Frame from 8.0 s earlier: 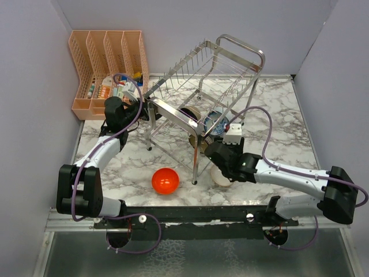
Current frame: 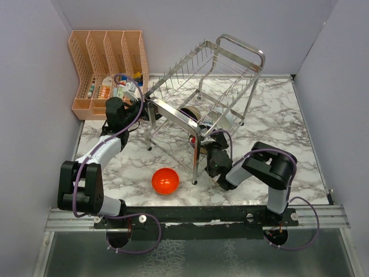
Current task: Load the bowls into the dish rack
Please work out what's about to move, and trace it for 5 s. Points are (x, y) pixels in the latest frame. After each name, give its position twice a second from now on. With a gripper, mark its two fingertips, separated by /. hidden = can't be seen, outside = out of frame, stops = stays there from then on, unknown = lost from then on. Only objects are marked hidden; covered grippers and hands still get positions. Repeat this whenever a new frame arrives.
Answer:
blue patterned bowl: (209, 128) (212, 125) (216, 122) (216, 122) (216, 122) (216, 123) (216, 123) (216, 123) (216, 124) (214, 123) (212, 120)
robot's right gripper: (219, 128)/(221, 128) (221, 129)/(229, 126) (222, 127)/(234, 124) (221, 125)/(236, 124) (220, 144)/(235, 144) (222, 149)/(231, 154) (219, 134)/(226, 139) (222, 125)/(228, 130) (225, 130)/(226, 130) (225, 131)/(225, 131) (220, 125)/(220, 125)

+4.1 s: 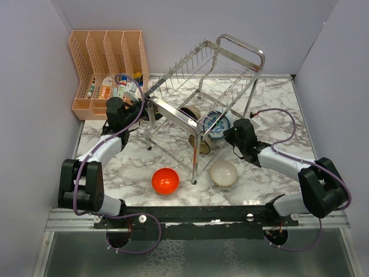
blue patterned bowl: (216, 125) (214, 122) (211, 119) (213, 122) (217, 126) (225, 122) (219, 123) (215, 124) (214, 125) (212, 126) (211, 127)
robot's right gripper: (226, 132)/(226, 132) (223, 129)/(223, 129) (220, 122)/(220, 122) (227, 119)/(227, 119) (229, 125)/(229, 125) (239, 123)/(239, 123) (231, 121)/(231, 121) (228, 124)/(228, 124) (223, 124)/(223, 124) (221, 126)/(221, 126) (223, 129)/(226, 128)

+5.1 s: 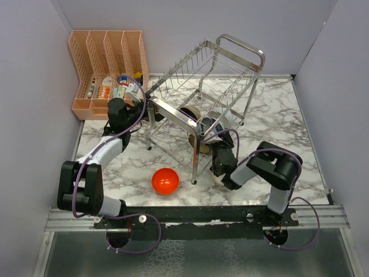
robot's right gripper: (223, 129)/(227, 128) (223, 128)/(232, 126) (226, 128)/(238, 126) (226, 128)/(239, 126) (228, 125)/(245, 125) (221, 138)/(238, 141) (221, 142)/(234, 149) (220, 131)/(228, 135) (222, 127)/(226, 129) (226, 131)/(226, 131) (227, 128)/(227, 128)

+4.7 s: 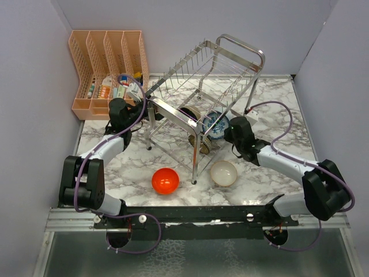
blue patterned bowl: (216, 125) (216, 120) (216, 115) (223, 108) (231, 100) (236, 102) (240, 106) (230, 123) (219, 140) (208, 145) (197, 151)
robot's left gripper: (163, 106)/(173, 107) (163, 106)/(173, 107) (163, 106)/(173, 107) (163, 106)/(173, 107) (163, 107)/(173, 107) (163, 107)/(173, 107) (160, 108)/(171, 107) (151, 110)/(164, 108) (148, 113)/(161, 111) stops
robot's right gripper: (226, 130)/(226, 130) (227, 125)/(227, 125) (228, 116)/(228, 116) (237, 107)/(237, 107) (245, 101)/(245, 101) (249, 100)/(249, 100) (254, 108)/(254, 108) (243, 127)/(243, 127) (235, 139)/(235, 139) (215, 149)/(215, 149) (203, 149)/(203, 149)

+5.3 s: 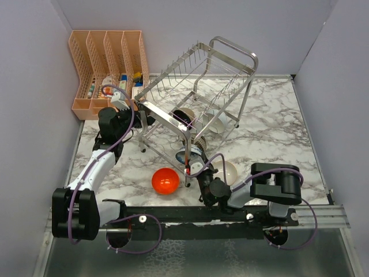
blue patterned bowl: (189, 155) (187, 152) (196, 144) (212, 132) (212, 127) (207, 128) (203, 130) (203, 130) (207, 127) (211, 125) (210, 126)
robot's right gripper: (202, 151)/(202, 151) (198, 150)/(198, 150) (208, 143)/(208, 143) (226, 129)/(226, 129) (225, 123)/(225, 123) (217, 121)/(217, 121) (214, 123)/(214, 123) (214, 124)/(214, 124) (212, 126)/(212, 126) (220, 129)/(224, 126) (221, 129)/(228, 126)

